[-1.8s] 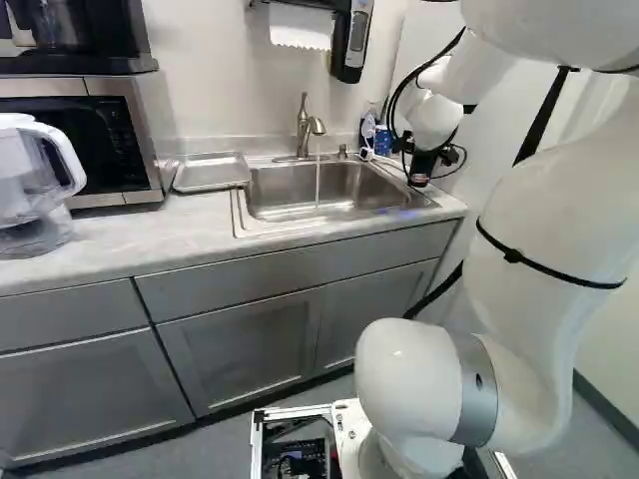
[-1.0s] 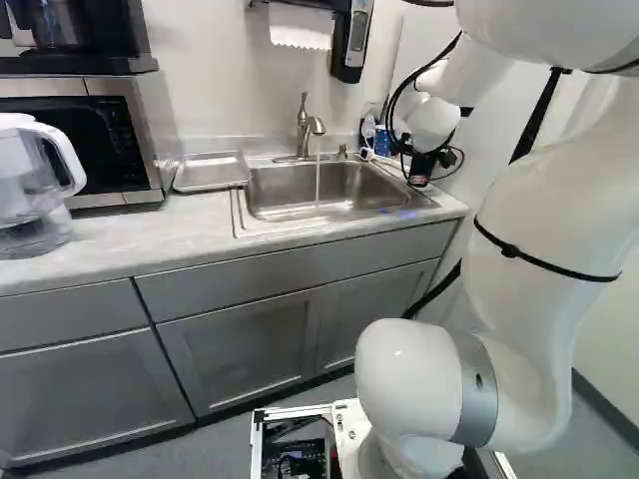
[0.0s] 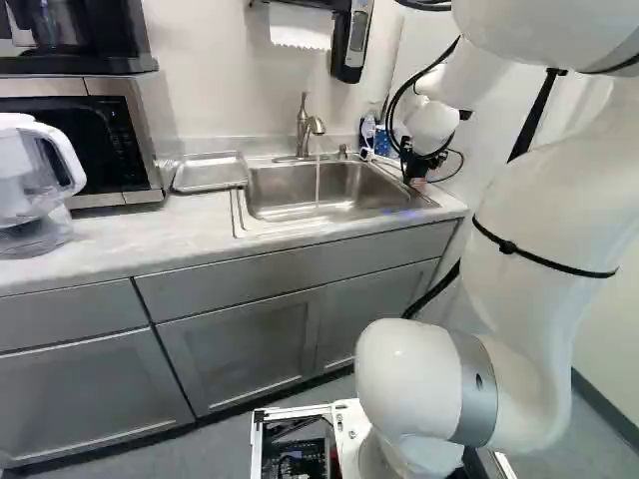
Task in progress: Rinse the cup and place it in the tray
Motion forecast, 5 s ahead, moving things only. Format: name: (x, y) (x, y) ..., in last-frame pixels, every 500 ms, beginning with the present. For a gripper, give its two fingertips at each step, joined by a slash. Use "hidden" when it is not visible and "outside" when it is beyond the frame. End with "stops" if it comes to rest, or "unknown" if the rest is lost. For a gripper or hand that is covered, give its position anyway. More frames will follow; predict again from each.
dark plastic cup: (417, 161) (417, 160) (420, 151) (416, 144) (408, 138) (396, 143) (390, 152) (387, 160) (385, 162) (375, 163) (363, 166)
robot gripper: (402, 153)/(426, 148) (402, 152)/(426, 147) (405, 142)/(430, 137) (403, 133)/(427, 129) (395, 127)/(420, 123) (382, 132)/(408, 128) (376, 141)/(402, 137) (372, 149)/(399, 145) (370, 152)/(397, 148) (361, 155)/(387, 150) (349, 159)/(375, 153)

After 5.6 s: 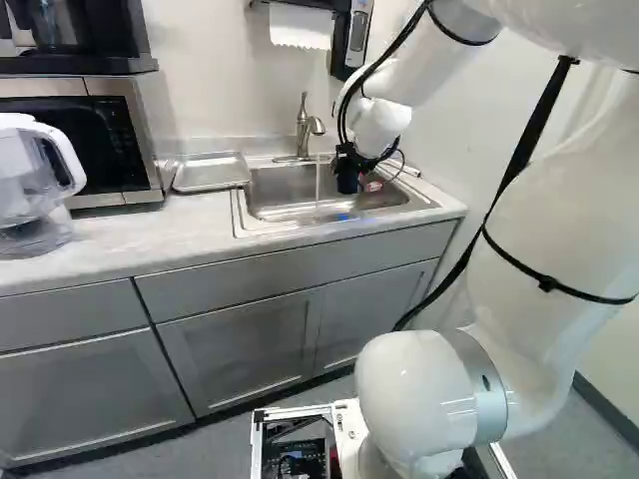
dark plastic cup: (348, 169) (340, 170) (332, 172) (324, 174) (318, 174) stops
robot gripper: (334, 164)/(360, 157) (326, 166)/(352, 159) (318, 168)/(344, 161) (310, 170)/(336, 163) (304, 170)/(331, 163) stops

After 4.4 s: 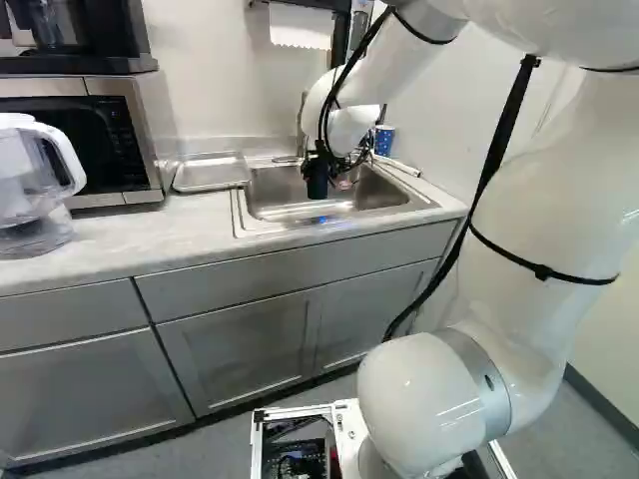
dark plastic cup: (316, 174) (316, 174) (316, 174) (316, 174) (311, 173) (298, 172) (285, 169) (276, 157) (275, 146) (275, 132) (275, 119)
robot gripper: (303, 170)/(329, 163) (303, 170)/(329, 163) (303, 170)/(329, 163) (303, 170)/(329, 163) (297, 169)/(324, 162) (284, 167)/(311, 161) (270, 163)/(298, 157) (261, 151)/(289, 145) (259, 139)/(289, 133) (259, 125)/(289, 119) (259, 111)/(289, 106)

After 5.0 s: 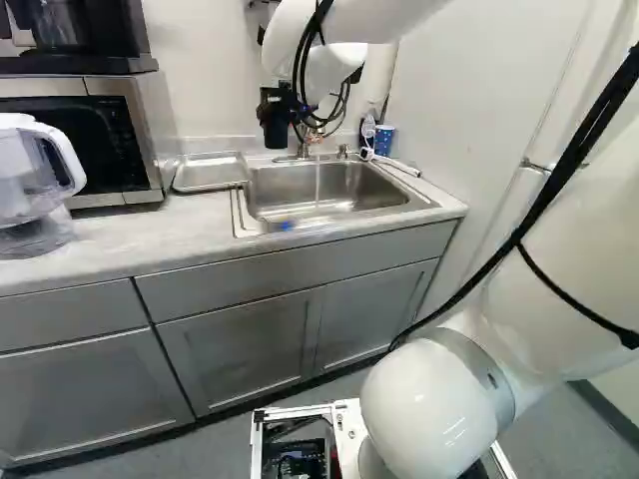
robot gripper: (259, 111)/(289, 106) (259, 109)/(289, 104) (261, 104)/(291, 108) (263, 102)/(290, 114) (267, 100)/(289, 120) (272, 99)/(287, 125) (278, 99)/(285, 129) (283, 101)/(281, 132) (287, 103)/(279, 134) stops

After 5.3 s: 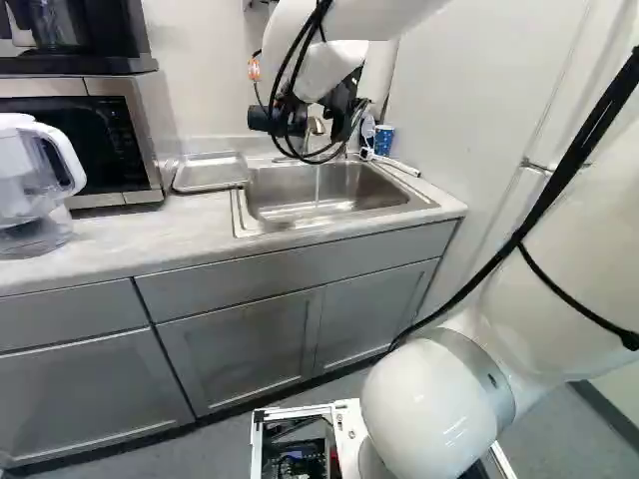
dark plastic cup: (278, 121) (278, 120) (277, 120) (277, 120) (277, 119) (276, 118) (276, 117) (275, 117) (267, 114) (252, 110) (235, 105)
robot gripper: (288, 103)/(279, 134) (283, 101)/(282, 132) (277, 99)/(285, 128) (271, 99)/(287, 124) (266, 100)/(289, 119) (261, 103)/(290, 113) (259, 106)/(290, 107) (259, 108)/(289, 104) (251, 107)/(281, 101) (235, 103)/(266, 97) (218, 100)/(248, 94)

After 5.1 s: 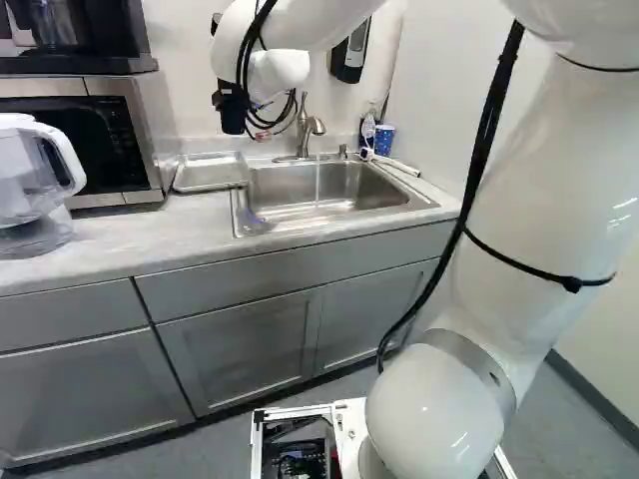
dark plastic cup: (232, 104) (223, 110) (224, 122) (223, 133) (223, 145) (223, 152) stops
robot gripper: (215, 99)/(245, 93) (207, 105)/(236, 99) (208, 118)/(237, 112) (207, 131)/(236, 124) (207, 143)/(235, 136) (199, 148)/(240, 139) (194, 144)/(243, 135) (193, 134)/(243, 125) (198, 121)/(248, 112) (207, 108)/(257, 100) (221, 98)/(272, 91)

